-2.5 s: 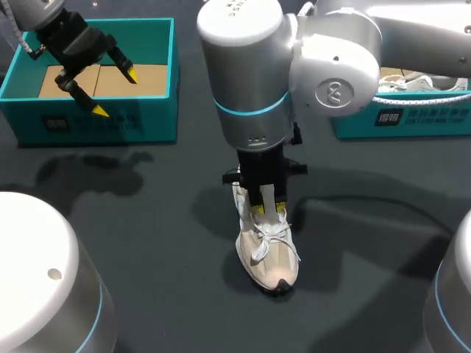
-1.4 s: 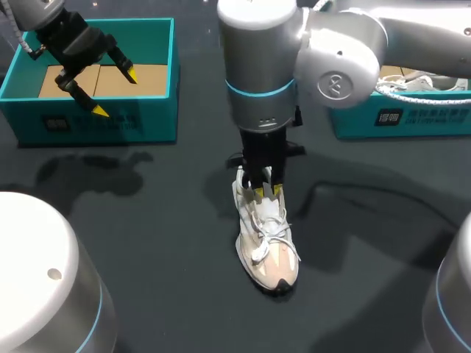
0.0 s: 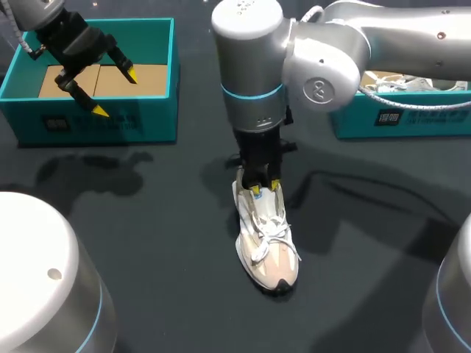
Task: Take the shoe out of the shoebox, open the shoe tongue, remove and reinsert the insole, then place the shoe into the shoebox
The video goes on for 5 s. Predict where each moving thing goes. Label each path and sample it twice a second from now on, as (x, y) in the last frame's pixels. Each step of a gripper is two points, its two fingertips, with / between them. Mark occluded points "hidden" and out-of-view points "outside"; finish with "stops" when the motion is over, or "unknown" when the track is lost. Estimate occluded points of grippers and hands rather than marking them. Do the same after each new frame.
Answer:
beige and white sneaker: (266, 224) (266, 224) (266, 224) (266, 224) (266, 224) (266, 224) (266, 224) (266, 224) (267, 223) (274, 211) (288, 185)
robot's right gripper: (257, 193)/(268, 190) (249, 170)/(267, 157) (241, 172)/(260, 139) (249, 169)/(256, 132) (252, 166)/(251, 132) (255, 171)/(250, 138) (255, 174)/(250, 147) (254, 178)/(249, 155) (252, 175)/(249, 163) (252, 168)/(251, 162) (268, 125)/(267, 119)

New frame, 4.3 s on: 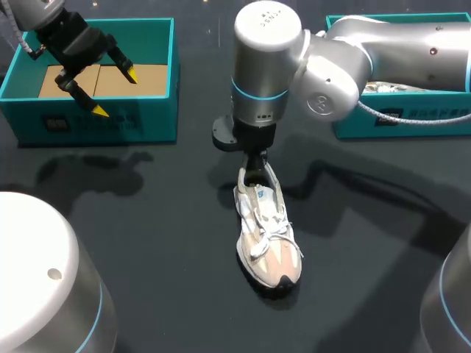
beige and white sneaker: (268, 222) (282, 195) (297, 169) (311, 142) (354, 92) (392, 67) (430, 49) (454, 36) (459, 30) (460, 26) (448, 27)
robot's right gripper: (251, 172)/(250, 167) (260, 148)/(259, 142) (291, 91)/(290, 86) (293, 84)/(292, 78) (328, 41)/(327, 36) (379, 12)/(377, 7) (401, 5)/(399, 0) outside outside outside outside

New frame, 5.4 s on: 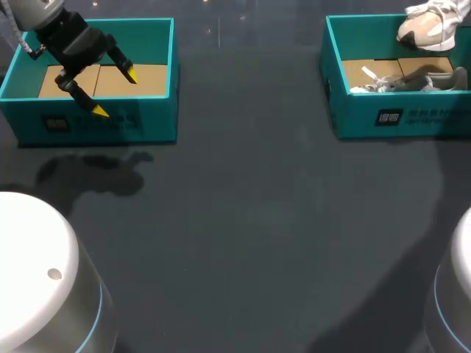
beige and white sneaker: (438, 20) (428, 9) (422, 10) (416, 16) (410, 29) (406, 35) (403, 42) (400, 48) (398, 53) (397, 57) (395, 58)
robot's right gripper: outside outside outside outside outside (469, 26)/outside (461, 32)/(467, 31) (453, 42)/(459, 41) (448, 49)/(454, 48) (445, 55)/(451, 54) (441, 61)/(447, 60)

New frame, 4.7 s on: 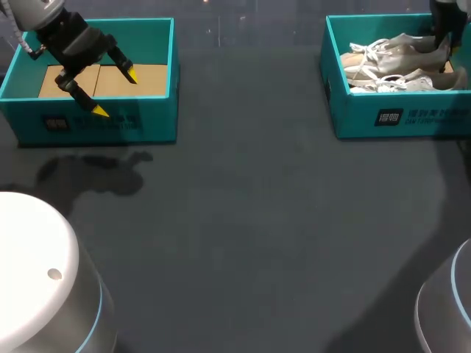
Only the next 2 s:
robot's left gripper: (132, 86)/(107, 115) (132, 86)/(107, 115) (132, 86)/(107, 115) (132, 86)/(107, 115) (134, 74)/(112, 105)
robot's right gripper: (444, 57)/(450, 55) (440, 64)/(448, 62) (434, 61)/(451, 59) (425, 45)/(459, 42) (424, 28)/(460, 24)

